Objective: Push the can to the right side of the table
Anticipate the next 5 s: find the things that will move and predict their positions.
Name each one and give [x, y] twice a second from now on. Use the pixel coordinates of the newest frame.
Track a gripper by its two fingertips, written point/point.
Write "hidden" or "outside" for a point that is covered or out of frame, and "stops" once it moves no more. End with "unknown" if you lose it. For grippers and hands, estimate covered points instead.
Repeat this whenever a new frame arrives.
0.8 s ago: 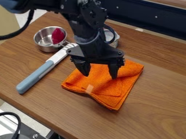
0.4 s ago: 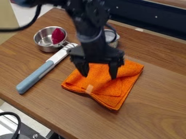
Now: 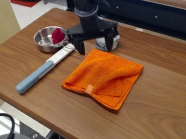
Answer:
tuna can: [107, 40] [107, 40] [107, 40] [107, 40] [107, 40] [109, 41] [119, 43] [129, 46] [141, 49] [153, 54] [162, 59]
black robot gripper: [83, 55]/[109, 51] [84, 43]/[104, 35] [84, 35]/[99, 24] [81, 34]/[93, 22] [83, 36]/[93, 24] [90, 39]/[99, 27] [103, 43]/[111, 31] [115, 47]/[123, 34] [128, 51]/[135, 38] [140, 55]/[147, 42] [147, 59]/[154, 46]

